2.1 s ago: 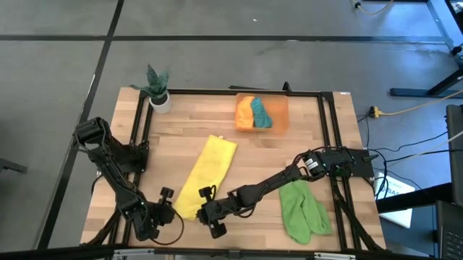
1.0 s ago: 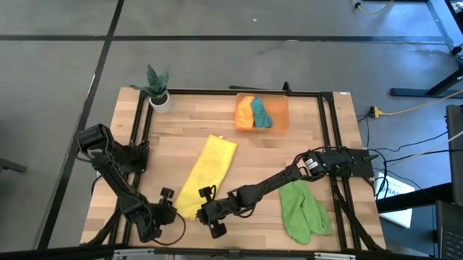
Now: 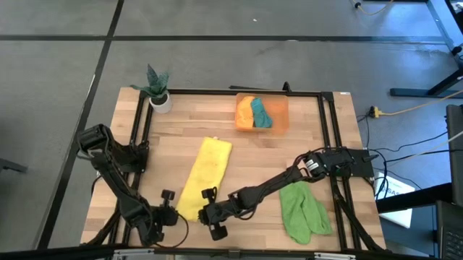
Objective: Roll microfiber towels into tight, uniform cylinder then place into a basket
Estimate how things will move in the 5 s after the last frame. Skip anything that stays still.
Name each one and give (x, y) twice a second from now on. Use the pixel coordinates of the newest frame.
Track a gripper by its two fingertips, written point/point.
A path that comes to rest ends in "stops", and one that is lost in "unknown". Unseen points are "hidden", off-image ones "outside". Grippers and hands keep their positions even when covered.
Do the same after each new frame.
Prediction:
yellow microfiber towel: (205, 178) (207, 177) (210, 175) (212, 173) stops
robot's left gripper: (177, 215)/(177, 215) (181, 214)/(181, 214) (184, 211)/(184, 211) (192, 202)/(192, 202) (196, 194)/(196, 194) (198, 194)/(198, 194) (200, 192)/(200, 196) (197, 194)/(197, 198) (190, 203)/(190, 207) stops
robot's right gripper: (199, 218)/(199, 218) (206, 223)/(206, 223) (209, 215)/(209, 214) (217, 202)/(217, 202) (221, 195)/(221, 195) (223, 195)/(223, 194) (222, 190)/(225, 184) (224, 187)/(226, 182) (228, 205)/(228, 200) (223, 218)/(222, 212) (221, 210)/(220, 200)

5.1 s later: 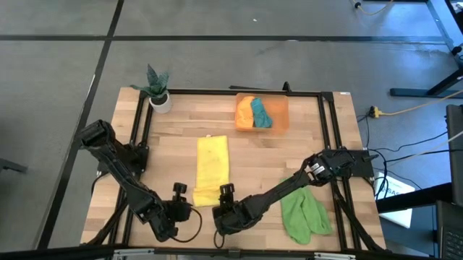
robot's left gripper: (192, 206)/(191, 210) (200, 201)/(199, 204) (199, 201)/(198, 205) (199, 201)/(198, 205) (199, 202)/(198, 205) (195, 201)/(194, 205) (188, 207)/(187, 211) (191, 209)/(189, 213) (192, 206)/(190, 209) (195, 212)/(193, 215) (195, 208)/(194, 212)
robot's right gripper: (221, 210)/(220, 200) (223, 209)/(222, 199) (225, 207)/(223, 197) (224, 201)/(223, 192) (224, 197)/(224, 196) (223, 207)/(223, 207) (218, 205)/(218, 205) (216, 201)/(216, 201) (217, 198)/(217, 197) stops

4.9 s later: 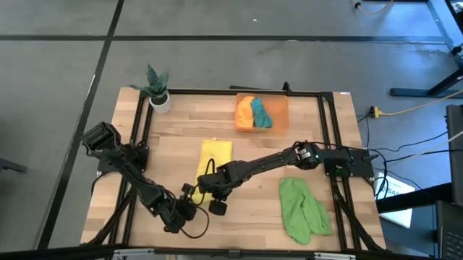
yellow microfiber towel: (213, 173) (215, 171) (216, 169) (225, 174) (228, 177) (223, 185) (218, 191) stops
robot's left gripper: (195, 208)/(194, 212) (196, 206)/(194, 210) (196, 197)/(195, 201) (198, 191)/(197, 195) (198, 190)/(197, 193) (181, 185)/(181, 188) (181, 199)/(180, 202) (185, 222)/(184, 226) (187, 213)/(187, 217) (187, 213)/(187, 217) (189, 212)/(189, 212)
robot's right gripper: (217, 197)/(217, 197) (216, 197)/(216, 197) (217, 198)/(217, 197) (220, 202)/(220, 202) (221, 204)/(221, 204) (221, 216)/(221, 216) (215, 222)/(215, 222) (213, 218)/(213, 218) stops

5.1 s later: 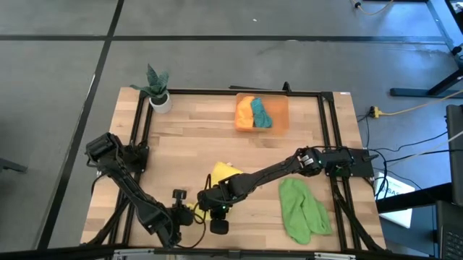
yellow microfiber towel: (216, 191) (219, 195) (221, 198) (223, 196) (225, 192) (227, 190) (226, 190) (225, 189) (223, 187) (221, 183) (220, 182)
robot's left gripper: (189, 212)/(189, 212) (189, 216)/(189, 216) (196, 222)/(196, 222) (201, 219)/(201, 219) (206, 217)/(206, 217) (209, 215)/(209, 215) (207, 215)/(207, 215) (200, 215)/(200, 215) (193, 213)/(193, 213) stops
robot's right gripper: (213, 219)/(213, 219) (216, 227)/(216, 226) (218, 225)/(218, 225) (224, 222)/(224, 222) (233, 213)/(233, 212) (237, 213)/(238, 212) (237, 212)/(237, 212) (237, 213)/(237, 212) (241, 216)/(241, 215) (240, 205)/(240, 204) (239, 205)/(239, 204)

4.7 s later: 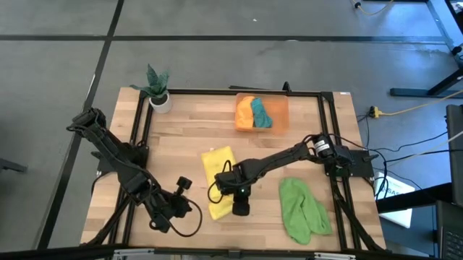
robot's right gripper: (240, 205)/(240, 204) (238, 205)/(238, 204) (235, 206)/(235, 205) (233, 207)/(233, 206) (232, 207)/(232, 206) (232, 207)/(232, 206) (232, 207)/(232, 206) (232, 207)/(232, 206) (231, 205)/(231, 204) (230, 205)/(230, 202) (234, 211)/(234, 205)

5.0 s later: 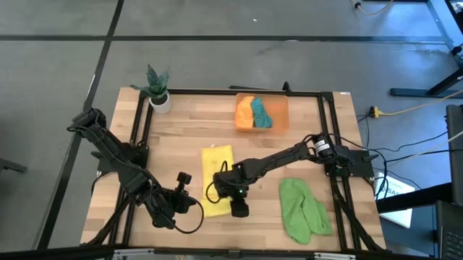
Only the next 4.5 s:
robot's left gripper: (195, 203)/(195, 203) (196, 203)/(196, 203) (196, 203)/(196, 203) (198, 204)/(198, 204) (194, 212)/(194, 212) (193, 216)/(191, 219) (200, 212)/(197, 217) (202, 215)/(199, 220) stops
robot's right gripper: (234, 211)/(234, 205) (234, 200)/(233, 193) (235, 214)/(234, 207) (236, 217)/(234, 210) (236, 219)/(234, 211) (237, 221)/(235, 213) (237, 221)/(235, 213) (234, 214)/(232, 208) stops

